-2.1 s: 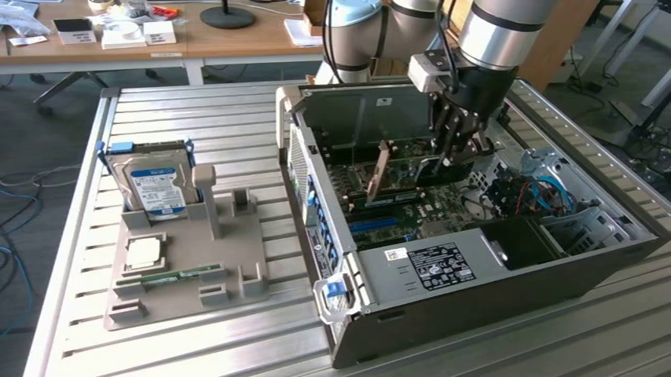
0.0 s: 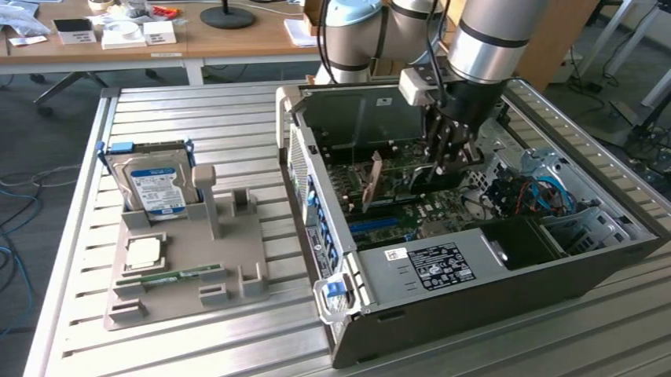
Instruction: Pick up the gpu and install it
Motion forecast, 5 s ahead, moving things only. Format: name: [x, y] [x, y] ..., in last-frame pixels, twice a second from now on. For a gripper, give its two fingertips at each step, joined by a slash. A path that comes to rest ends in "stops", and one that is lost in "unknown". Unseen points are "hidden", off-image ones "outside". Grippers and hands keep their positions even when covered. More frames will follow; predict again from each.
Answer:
graphics card with metal bracket: [415, 182] [413, 184] [411, 185] [409, 187] [407, 187] [406, 188] [404, 189] [400, 191] [397, 193] [394, 195] [392, 197]
gripper: [429, 171]/[434, 179] [427, 172]/[431, 180] [424, 175]/[429, 183] [424, 175]/[428, 183] [422, 176]/[427, 184] [420, 176]/[424, 184] [419, 176]/[423, 184] [415, 178]/[420, 186] [411, 180]/[416, 188] [409, 183]/[413, 191] [407, 185]/[411, 193]

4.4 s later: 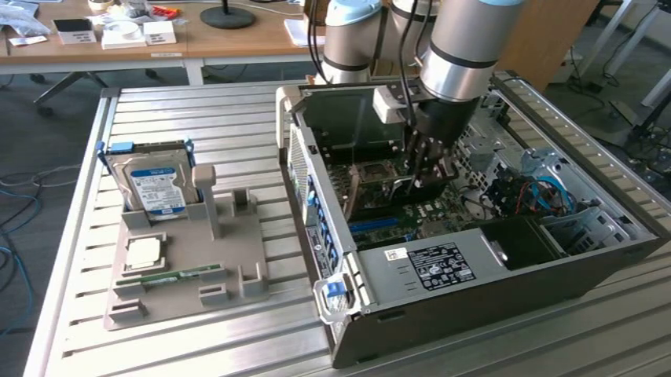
graphics card with metal bracket: [394, 195] [392, 197] [390, 199] [389, 200] [388, 201] [387, 203] [386, 204] [384, 205] [383, 206] stops
gripper: [409, 183]/[413, 191] [407, 185]/[412, 193] [405, 187]/[409, 195] [401, 189]/[406, 197] [400, 190]/[404, 199] [401, 192]/[405, 200] [400, 193]/[404, 201] [397, 194]/[401, 203] [395, 196]/[399, 204] stops

